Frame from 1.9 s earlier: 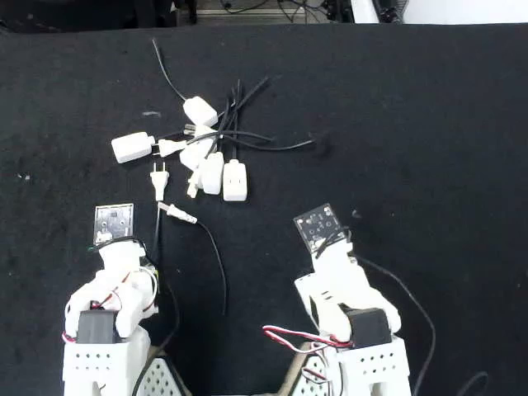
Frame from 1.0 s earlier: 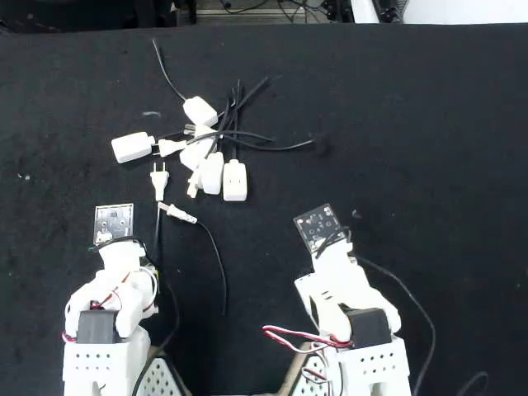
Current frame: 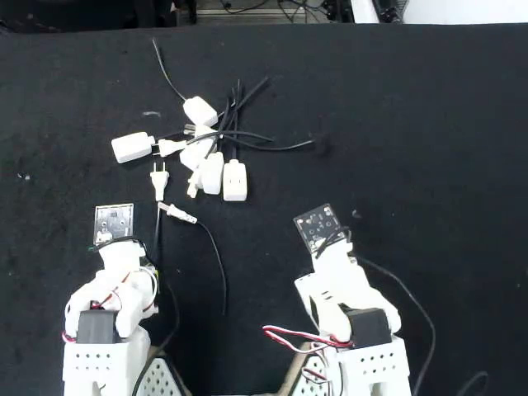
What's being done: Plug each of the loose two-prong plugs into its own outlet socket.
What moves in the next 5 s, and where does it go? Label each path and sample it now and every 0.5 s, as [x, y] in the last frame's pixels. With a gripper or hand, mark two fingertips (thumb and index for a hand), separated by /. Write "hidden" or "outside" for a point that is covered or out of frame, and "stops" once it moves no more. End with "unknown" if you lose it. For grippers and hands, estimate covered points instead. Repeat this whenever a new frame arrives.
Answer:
left gripper: [134, 279]/[151, 276] [134, 279]/[151, 276] [134, 279]/[151, 276] [132, 269]/[147, 266] [89, 224]/[100, 219] [96, 227]/[107, 224] [48, 174]/[56, 171] [75, 181]/[91, 177] [102, 188]/[126, 183] [105, 180]/[132, 175] [161, 171]/[185, 172]
right gripper: [304, 270]/[316, 266] [304, 270]/[316, 266] [304, 270]/[316, 266] [304, 262]/[316, 258] [301, 243]/[314, 238] [313, 190]/[326, 183] [341, 174]/[356, 168] [308, 175]/[321, 170] [275, 176]/[287, 171] [308, 162]/[321, 160] [319, 158]/[332, 157]

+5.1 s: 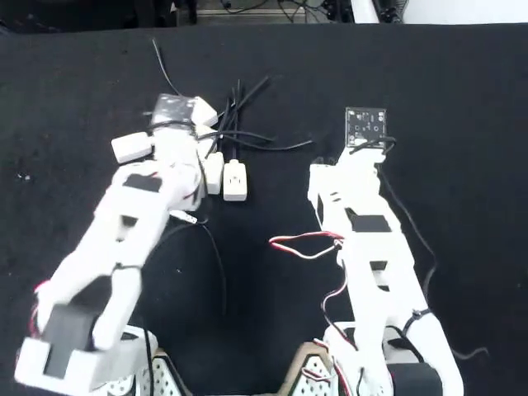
white outlet socket with black cord: [132, 147] [132, 147] [132, 147] [129, 144] [109, 123] [104, 118] [104, 118] [104, 118] [106, 116] hidden [95, 123]
white outlet socket with black cord: [200, 111] [200, 111] [200, 111] [199, 108] [186, 106] [182, 106] [182, 106] [182, 112] [176, 141] [166, 163] [167, 163]
white outlet socket with black cord: [197, 153] hidden hidden hidden [157, 134] [157, 134] [157, 134] [157, 134] hidden [136, 178] [133, 180]
white outlet socket with black cord: [212, 173] [218, 161] [218, 161] [203, 155] [170, 154] [163, 153] [163, 153] [162, 156] [159, 172] [148, 196] [148, 196]
white two-prong plug with black cord: hidden [169, 148] [169, 148] hidden hidden hidden hidden hidden hidden hidden [71, 166]
white two-prong plug with black cord: [202, 132] hidden hidden hidden [164, 116] hidden hidden hidden hidden [144, 165] [144, 165]
left gripper: [175, 169]/[198, 172] [188, 169]/[209, 172] [198, 168]/[220, 172] [187, 161]/[211, 165] [147, 163]/[171, 165] [144, 138]/[168, 138] [151, 105]/[176, 103] [157, 85]/[183, 82] [154, 118]/[178, 115] [119, 138]/[139, 134] [73, 136]/[92, 129]
human hand: outside outside outside outside outside outside outside [157, 324]/[98, 332] [146, 387]/[96, 394] outside outside

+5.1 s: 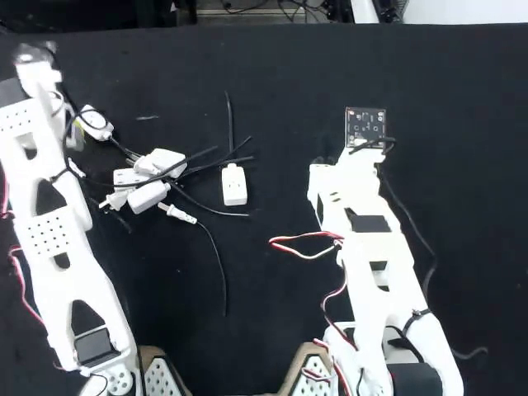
white outlet socket with black cord: [95, 123] [96, 124] [97, 124] hidden hidden hidden [68, 163] [68, 163] [68, 163] [68, 163] hidden
white outlet socket with black cord: [167, 163] [167, 163] [168, 162] [168, 160] [168, 159] [168, 159] [168, 159] [168, 159] [168, 159] hidden [124, 144]
white outlet socket with black cord: [234, 185] [234, 185] [234, 185] [234, 185] [234, 185] [234, 185] [234, 185] [233, 186] [216, 186] [177, 185] [135, 188]
white two-prong plug with black cord: hidden [54, 178] [54, 181] [50, 187] [50, 188] [50, 188] [50, 188] [50, 188] [50, 188] [39, 188] [12, 189]
white two-prong plug with black cord: [71, 166] hidden hidden [64, 182] [64, 182] [64, 182] [64, 182] [64, 182] [64, 182] [53, 181] [23, 178]
white two-prong plug with black cord: [116, 199] [116, 199] [117, 199] [118, 200] [120, 204] [123, 209] [124, 212] [124, 212] [124, 212] hidden [84, 206]
left gripper: [64, 136]/[82, 128] [85, 113]/[107, 104] [94, 122]/[116, 114] [95, 145]/[116, 139] [139, 152]/[160, 149] [193, 155]/[215, 157] [240, 161]/[263, 167] [234, 174]/[262, 179] [205, 178]/[235, 173] [160, 178]/[189, 170] [107, 183]/[134, 169]
human hand: outside [19, 339]/[8, 372] [31, 356]/[18, 386] outside outside outside outside outside outside outside outside

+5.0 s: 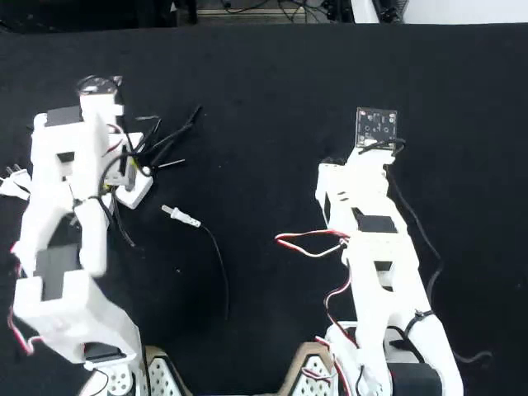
white outlet socket with black cord: hidden [101, 216] [100, 216] [100, 216] [87, 214] [87, 214] [87, 216] hidden hidden hidden hidden
left gripper: [107, 183]/[134, 169] [92, 196]/[120, 186] [66, 217]/[91, 212] [90, 215]/[117, 209] [73, 211]/[101, 206] [79, 205]/[107, 215] [79, 207]/[105, 216] [108, 206]/[133, 215] [157, 202]/[182, 211] [171, 244]/[191, 259] [178, 255]/[196, 273]

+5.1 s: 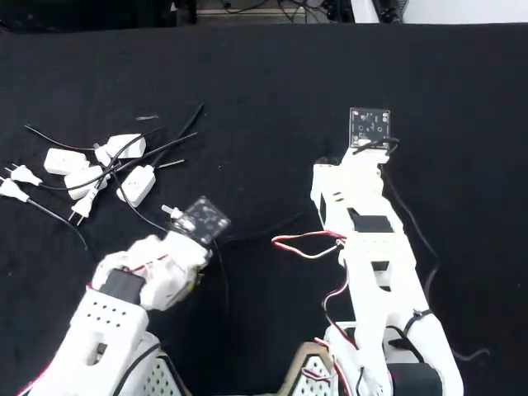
white outlet socket with black cord: hidden [190, 264] [187, 266] [183, 269] [178, 272] [176, 272] [176, 272] [183, 274] [185, 275] [194, 281] [202, 289]
white two-prong plug with black cord: [182, 216] [182, 216] hidden hidden hidden [182, 216] [218, 208] [306, 179] hidden hidden hidden
left gripper: [179, 257]/[197, 276] [144, 272]/[163, 281] [131, 277]/[150, 282] [131, 278]/[151, 281] [132, 278]/[152, 280] [131, 277]/[152, 278] [128, 276]/[149, 277] [128, 276]/[148, 277] [128, 276]/[148, 277] [151, 271]/[170, 275] [167, 266]/[186, 275]
right gripper: [323, 158]/[335, 157] [251, 206]/[262, 199] [213, 227]/[225, 215] [198, 228]/[210, 213] [182, 229]/[196, 212] [178, 225]/[188, 212] [215, 215]/[225, 205] [302, 185]/[313, 180] [341, 176]/[353, 174] [338, 178]/[350, 176] [317, 180]/[330, 178]

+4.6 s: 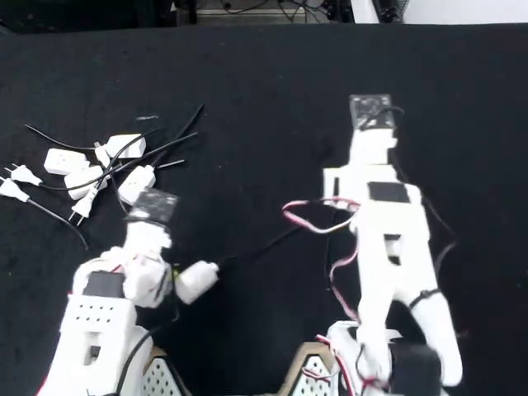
white outlet socket with black cord: [196, 282] [203, 291] [203, 291] [202, 292] [200, 297] [202, 296] [202, 299] [202, 298] [198, 288] [203, 275] [192, 276]
left gripper: [157, 270]/[176, 275] [169, 266]/[189, 276] [187, 263]/[206, 275] [203, 262]/[221, 274] [210, 264]/[226, 275] [219, 261]/[233, 273] [220, 265]/[235, 278] [222, 271]/[238, 285] [210, 258]/[222, 265] [204, 244]/[216, 247] [196, 240]/[212, 244]
right gripper: [336, 178]/[348, 177] [313, 181]/[325, 178] [317, 177]/[329, 175] [320, 173]/[332, 172] stops

